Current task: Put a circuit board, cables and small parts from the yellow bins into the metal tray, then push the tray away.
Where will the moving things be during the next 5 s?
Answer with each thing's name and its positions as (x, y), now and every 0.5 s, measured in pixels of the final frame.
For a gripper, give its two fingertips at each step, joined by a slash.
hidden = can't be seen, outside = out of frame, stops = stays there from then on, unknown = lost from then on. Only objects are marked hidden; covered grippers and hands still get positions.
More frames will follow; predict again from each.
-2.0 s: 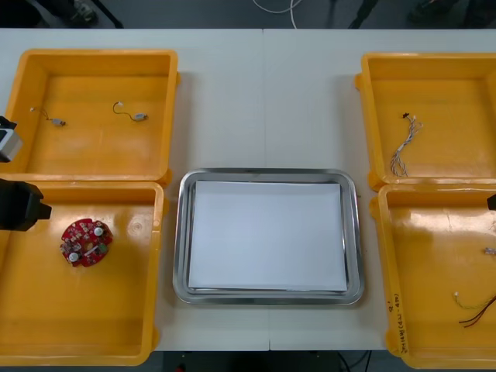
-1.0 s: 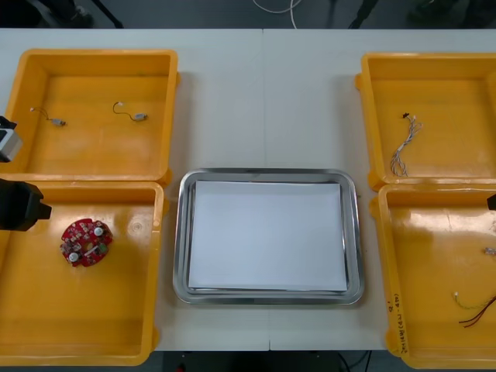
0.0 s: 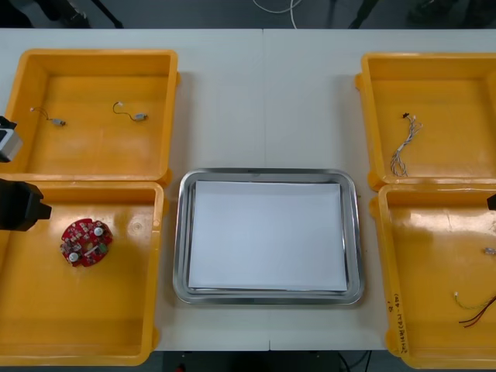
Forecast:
robot's left gripper: (49, 214)/(19, 212) (49, 214)/(19, 212) (49, 214)/(19, 212) (49, 214)/(19, 212) (49, 214)/(19, 212) (49, 214)/(19, 213) (50, 215)/(21, 213) (67, 220)/(37, 225) (81, 229)/(52, 237) (98, 225)/(73, 238) (108, 228)/(85, 242)
robot's right gripper: (490, 206)/outside (489, 206)/outside (490, 206)/outside (490, 206)/outside (490, 206)/outside (491, 200)/outside (491, 205)/outside outside outside outside outside

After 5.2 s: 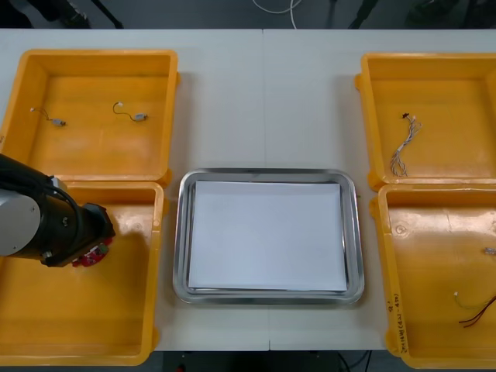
round red circuit board: (86, 243) hidden hidden hidden hidden (74, 201) (110, 191) (156, 190) (186, 210) (191, 222) hidden
multicoloured wire harness: (485, 288) (485, 288) (485, 288) (485, 288) (485, 288) (487, 290) (490, 288) (492, 289) (494, 295) hidden hidden
robot's left gripper: (113, 233)/(91, 248) (118, 241)/(95, 254) (117, 241)/(96, 254) (108, 246)/(105, 248) (92, 254)/(88, 256) (86, 230)/(82, 232) (113, 206)/(108, 207) (171, 219)/(166, 219) (191, 238)/(187, 236) (197, 252)/(193, 251) (216, 261)/(213, 259)
robot's right gripper: outside outside outside outside (492, 285)/outside outside outside outside outside outside outside

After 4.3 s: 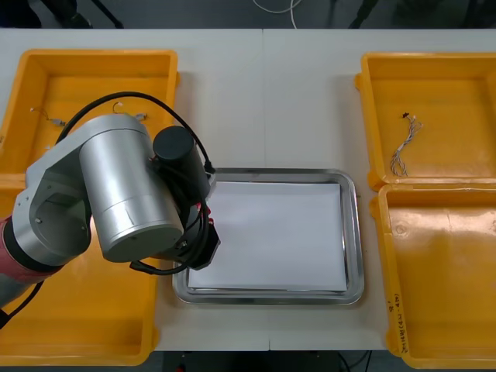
round red circuit board: (191, 222) hidden hidden hidden hidden (217, 256) stops
multicoloured wire harness: hidden hidden hidden (452, 203) (436, 204) (424, 205) (416, 207) (393, 217) (363, 233) (334, 249) (315, 259)
robot's left gripper: (192, 248)/(188, 246) (207, 258)/(203, 257) (221, 268)/(217, 266) (224, 276)/(220, 275) (237, 278)/(213, 270) (229, 265)/(204, 259) (209, 231)/(182, 229) (196, 192)/(168, 194) (159, 155)/(133, 160) (104, 140)/(77, 146) (78, 132)/(52, 137)
robot's right gripper: outside outside (480, 197)/(481, 197) (463, 196)/(464, 195) (446, 193)/(446, 193) (428, 196)/(429, 195) (426, 197)/(427, 197) (393, 200)/(393, 199) (356, 210)/(356, 209) (328, 236)/(328, 235) (310, 245)/(310, 244)

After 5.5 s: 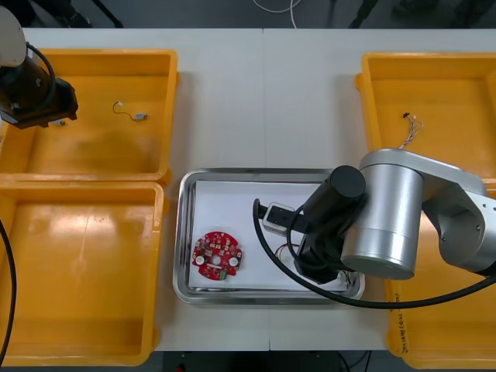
robot's left gripper: (72, 117)/(47, 124) (71, 120)/(48, 128) (70, 119)/(47, 126) (68, 120)/(46, 127) (67, 118)/(45, 125) (60, 119)/(56, 121) (65, 117)/(61, 118) (69, 122)/(64, 123) (63, 116)/(58, 116) (65, 108)/(59, 109) (135, 115)/(129, 114)
robot's right gripper: (308, 251)/(308, 250) (299, 264)/(304, 251) (295, 269)/(304, 245) (314, 256)/(326, 231) (331, 200)/(348, 178) (366, 148)/(389, 135) (408, 121)/(434, 115) (436, 117)/(464, 115) (442, 110)/(471, 115) (425, 105)/(452, 114) (415, 115)/(438, 126)

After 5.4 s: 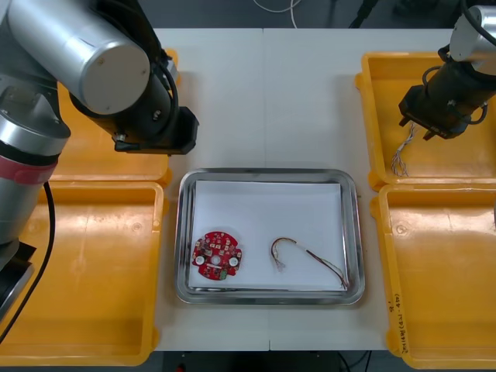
grey-white twisted cable: (405, 145) (405, 145) (405, 145) (405, 145) (405, 146) (405, 145) (416, 138) (427, 120) (430, 105) (418, 102) (379, 125)
robot's left gripper: (176, 147)/(171, 147) (201, 180)/(196, 179) (218, 193)/(214, 192) (222, 207)/(217, 206) (229, 209)/(208, 204) (229, 209)/(206, 204) (207, 184)/(181, 181) (171, 139)/(144, 141) (135, 129)/(108, 126) (131, 116)/(106, 115) (134, 104)/(111, 103)
robot's right gripper: (403, 125)/(424, 137) (389, 128)/(408, 141) (391, 135)/(410, 148) (393, 142)/(411, 155) (399, 147)/(404, 150) (402, 149)/(403, 149) (414, 138)/(414, 138) (430, 111)/(430, 111) (434, 98)/(434, 98) (423, 99)/(424, 99) (378, 125)/(379, 125)

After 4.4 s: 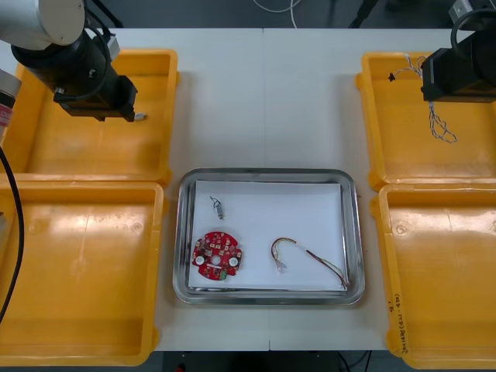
grey-white twisted cable: (425, 98) (386, 118) (352, 154) (318, 190) (298, 205) (294, 205) (294, 206) (293, 209) stops
robot's left gripper: (130, 119)/(105, 119) (135, 104)/(111, 103) (138, 108)/(115, 107) (151, 120)/(129, 118) (150, 123)/(129, 121) (150, 122)/(129, 120) (147, 125)/(126, 122) (143, 115)/(121, 113) (137, 108)/(115, 106) (137, 94)/(115, 92) (139, 96)/(118, 96)
robot's right gripper: (427, 97)/(428, 97) (388, 118)/(388, 117) (346, 173)/(346, 172) (320, 203)/(320, 203) (292, 205)/(292, 205) (292, 206)/(293, 205) (292, 200)/(293, 200) (289, 212)/(302, 193) (305, 213)/(318, 194) (324, 183)/(341, 166) (381, 153)/(400, 138)

